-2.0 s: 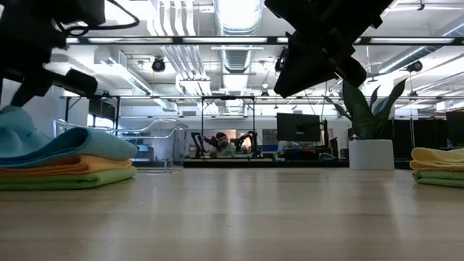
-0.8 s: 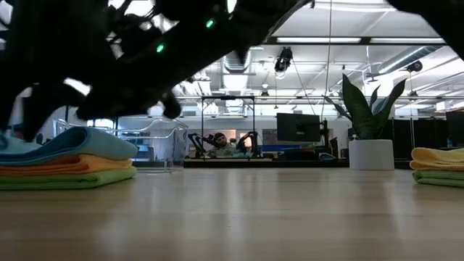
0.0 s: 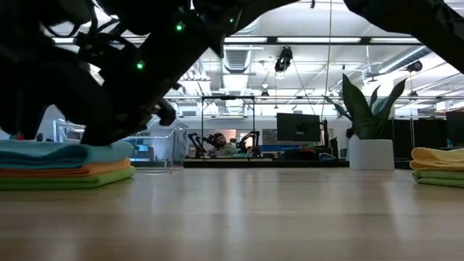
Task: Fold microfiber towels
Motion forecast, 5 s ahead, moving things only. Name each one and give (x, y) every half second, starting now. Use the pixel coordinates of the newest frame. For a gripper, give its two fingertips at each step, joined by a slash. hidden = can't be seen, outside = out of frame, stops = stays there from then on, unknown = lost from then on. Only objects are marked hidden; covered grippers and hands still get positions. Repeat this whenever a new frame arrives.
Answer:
robot's left gripper: (29, 134)/(13, 131) outside/(8, 121) outside outside outside outside outside outside outside outside outside
robot's right gripper: (81, 149)/(82, 149) (95, 142)/(96, 142) (134, 132)/(135, 131) (183, 138)/(183, 137) (200, 121)/(201, 121) (201, 123)/(202, 123) (201, 124)/(202, 123) (201, 124)/(202, 124) (188, 121)/(189, 121) (62, 111)/(63, 111) (120, 150)/(121, 149)

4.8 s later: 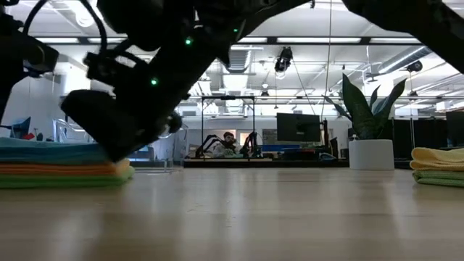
blue towel: (41, 152) (45, 152) (45, 152) (45, 153) (45, 153) (45, 153) (62, 152) (165, 151) (264, 151) (279, 152) (265, 152)
orange towel: (42, 167) (46, 167) (46, 167) (46, 167) (46, 167) (46, 167) (63, 168) (163, 169) (262, 172) (277, 173) (264, 171)
green towel: (44, 179) (49, 179) (49, 179) (49, 179) (49, 179) (49, 179) (65, 180) (166, 181) (265, 183) (281, 183) (268, 182)
robot's left gripper: outside outside outside/(1, 114) (8, 143)/(10, 147) outside (44, 93)/(45, 84) (89, 34)/(84, 14) (92, 35)/(88, 16) (95, 40)/(92, 23) (98, 63)/(96, 50) (103, 74)/(91, 60)
robot's right gripper: (95, 162)/(96, 162) (108, 139)/(109, 138) (120, 157)/(121, 157) (85, 124)/(86, 124) (45, 129)/(46, 129) (44, 112)/(45, 113) (53, 153)/(55, 153) (171, 207)/(171, 206) (263, 162)/(263, 161) (254, 136)/(254, 136) (224, 162)/(224, 162)

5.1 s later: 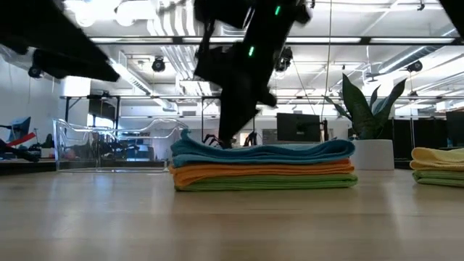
yellow towel: (460, 160) (460, 160) (460, 160) (460, 160) (460, 160) (460, 160) (460, 160) (460, 160) (460, 159) (458, 159) (453, 143)
light green towel: (461, 178) (461, 178) (461, 178) (461, 178) (461, 178) (461, 178) (461, 178) (461, 178) (461, 178) (459, 178) (451, 167)
robot's left gripper: (114, 75)/(104, 62) (192, 115)/(191, 111) (196, 176)/(186, 180) (196, 103)/(197, 100) (181, 167)/(182, 172) (170, 111)/(169, 104) (155, 105)/(150, 92) (186, 53)/(179, 29) (209, 64)/(208, 39) (215, 69)/(219, 45) (215, 71)/(220, 48)
robot's right gripper: (222, 147)/(223, 146) (289, 122)/(289, 122) (328, 151)/(327, 151) (284, 131)/(284, 131) (283, 161)/(283, 161) (368, 111)/(363, 111) outside/(443, 105) outside/(451, 118) outside/(429, 160) outside/(463, 188) (453, 183)/(450, 183)

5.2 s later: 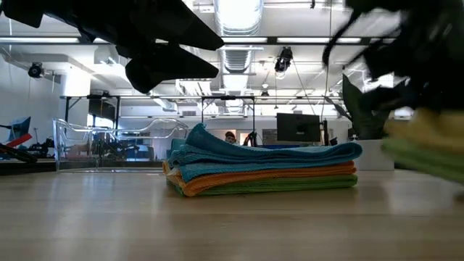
yellow towel: (451, 135) (426, 98) (322, 87) (302, 109) (281, 112) (277, 120) (267, 121) (267, 120) (267, 120) (268, 120) (271, 118)
light green towel: (448, 162) (410, 145) (308, 111) (290, 126) (276, 134) (277, 140) (270, 140) (270, 138) (270, 138) (270, 138) (274, 136)
robot's left gripper: (215, 72)/(219, 49) (215, 72)/(220, 50) (196, 85)/(200, 66) (197, 137)/(205, 133) (198, 159)/(203, 162) (203, 164)/(208, 169) (201, 166)/(206, 171) (201, 166)/(205, 172) (202, 165)/(207, 171) (206, 164)/(210, 168) (209, 150)/(214, 152)
robot's right gripper: outside/(463, 166) (439, 101)/(436, 101) (297, 73)/(296, 73) (280, 92)/(279, 92) (255, 105)/(255, 105) (256, 135)/(255, 135) (247, 152)/(245, 151) (248, 122)/(240, 117) (254, 110)/(249, 108) (202, 122)/(202, 122) (265, 105)/(265, 105)

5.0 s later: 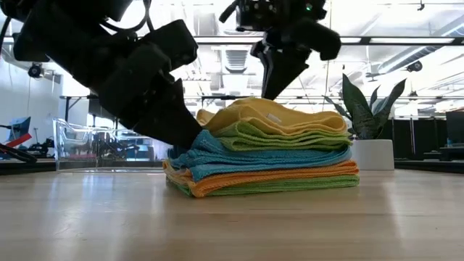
yellow towel: (271, 118) (267, 121) (266, 122) (267, 125) (263, 123) stops
clear plastic bin: (120, 145) (120, 145) (120, 145) (120, 145) (120, 145) (120, 145) (120, 145) (120, 145) (120, 145) (118, 144) (154, 134)
robot's left gripper: (209, 150)/(214, 152) (206, 156)/(209, 158) (205, 156)/(208, 159) (210, 150)/(212, 150) (179, 93)/(171, 79) (165, 56)/(145, 39) (118, 57)/(125, 42) (142, 91)/(150, 86) (131, 126)/(125, 128) (109, 141)/(107, 142) (155, 128)/(155, 128)
robot's right gripper: (265, 105)/(265, 105) (247, 141)/(247, 141) (236, 111)/(236, 111) (244, 124)/(244, 124) (268, 53)/(268, 53) (256, 42)/(260, 41) (244, 54)/(248, 51) (283, 74)/(283, 68) (313, 83)/(312, 76) (321, 90)/(319, 84) (322, 79)/(321, 75)

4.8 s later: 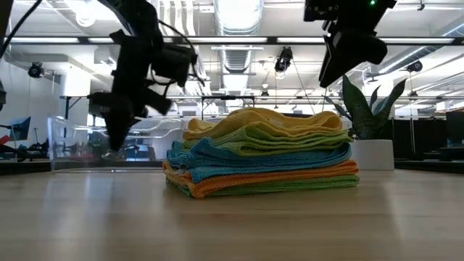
clear plastic bin: (116, 144) (194, 127) (237, 132) (242, 139) hidden hidden hidden hidden hidden hidden hidden
robot's left gripper: (112, 148)/(111, 148) (201, 113)/(201, 113) (236, 125)/(236, 125) (239, 124)/(239, 124) (216, 88)/(220, 83) (124, 36)/(134, 14) outside outside (96, 143)/(139, 106) (163, 179)/(195, 158) (188, 187)/(211, 166)
robot's right gripper: (322, 88)/(320, 83) (323, 68)/(322, 66) (327, 69)/(326, 67) (327, 70)/(326, 69) (327, 70)/(326, 68) (317, 69)/(316, 67) (312, 40)/(313, 46) (350, 6)/(346, 32) (361, 68)/(364, 83) (376, 97)/(379, 105) (369, 102)/(374, 110)

